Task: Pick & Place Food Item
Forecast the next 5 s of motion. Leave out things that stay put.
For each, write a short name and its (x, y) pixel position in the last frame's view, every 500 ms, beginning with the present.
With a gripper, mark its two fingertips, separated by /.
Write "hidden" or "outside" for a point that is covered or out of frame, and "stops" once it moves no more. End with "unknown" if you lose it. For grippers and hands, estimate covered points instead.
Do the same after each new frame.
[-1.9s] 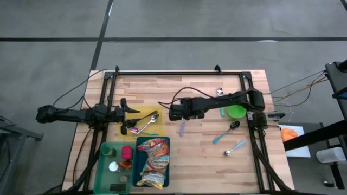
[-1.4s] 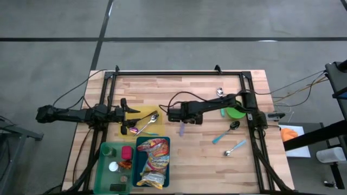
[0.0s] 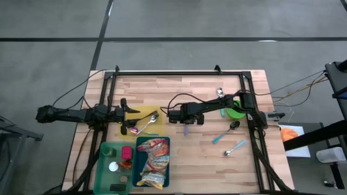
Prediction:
purple-handled spoon: (185, 124) (185, 123) (184, 121) (183, 120) hidden hidden hidden (153, 123) stops
robot's right gripper: (185, 120)/(187, 120) (185, 119)/(185, 119) (184, 117)/(184, 117) (181, 114)/(181, 114) (159, 110)/(160, 110) (154, 115)/(154, 114) (156, 118)/(156, 118) (156, 119)/(157, 117) (155, 119)/(158, 117) (161, 113)/(164, 110) (187, 108)/(192, 106)

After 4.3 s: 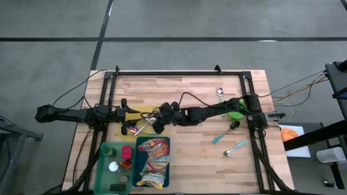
green-handled spoon: (221, 101) (221, 101) (221, 101) (221, 101) (221, 101) (221, 101) (221, 101) (220, 101) (215, 100) (211, 98) (200, 97)
robot's right gripper: (155, 116)/(158, 113) (173, 110)/(178, 108) (200, 104)/(205, 103) (208, 101)/(216, 99) (214, 98)/(222, 97) (216, 101)/(223, 100) (216, 101)/(222, 100) (219, 101)/(219, 101) (218, 100)/(219, 100) (211, 96)/(211, 96) (196, 94)/(197, 94)

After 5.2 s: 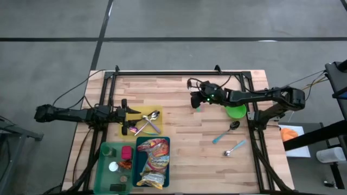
green-handled spoon: (194, 96) (180, 98) (171, 104) (162, 111) (152, 117) stops
yellow tray: (141, 121) (141, 121) (141, 121) (141, 121) (142, 121) (146, 121) stops
robot's right gripper: (191, 94)/(191, 94) (178, 96)/(179, 96) (164, 100)/(164, 99) (151, 108)/(151, 108) (149, 115)/(150, 115) (152, 115)/(152, 115) (152, 115)/(153, 114) (151, 116)/(153, 113) (152, 111)/(154, 107) (163, 105)/(166, 101) (183, 110)/(187, 106)

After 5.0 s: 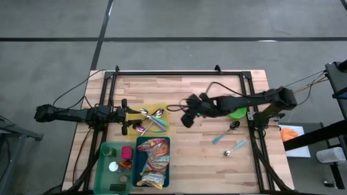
large blue-handled spoon: (227, 132) (227, 132) (227, 132) (227, 132) hidden hidden hidden hidden (222, 129) (220, 129) (217, 127)
robot's right gripper: (183, 110)/(187, 106) (204, 125)/(206, 121) (218, 129)/(222, 128) (223, 124)/(227, 126) (223, 130)/(227, 132) (224, 133)/(228, 135) (222, 130)/(227, 132) (222, 130)/(225, 132) (222, 130)/(223, 130) (222, 130)/(223, 130) (218, 127)/(218, 127)

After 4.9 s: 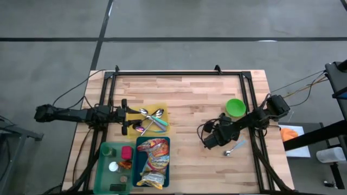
large blue-handled spoon: (219, 128) (209, 124) stops
robot's right gripper: (220, 128)/(220, 128) (209, 119)/(209, 119) (209, 119)/(209, 119) (206, 118)/(210, 119) (206, 120)/(211, 121) (205, 121)/(209, 122) stops

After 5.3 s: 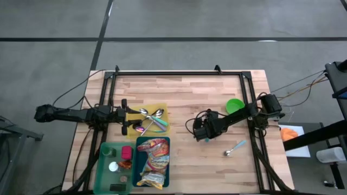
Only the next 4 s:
large blue-handled spoon: (208, 125) (207, 125) (205, 123) (196, 118) (185, 113) (170, 110) (161, 113) (156, 116) (154, 118)
robot's right gripper: (207, 122)/(208, 122) (206, 122)/(207, 122) (205, 121)/(206, 121) (198, 116)/(199, 116) (181, 108)/(182, 108) (165, 107)/(165, 106) (157, 111)/(158, 110) (152, 115)/(152, 115) (153, 116)/(154, 115)

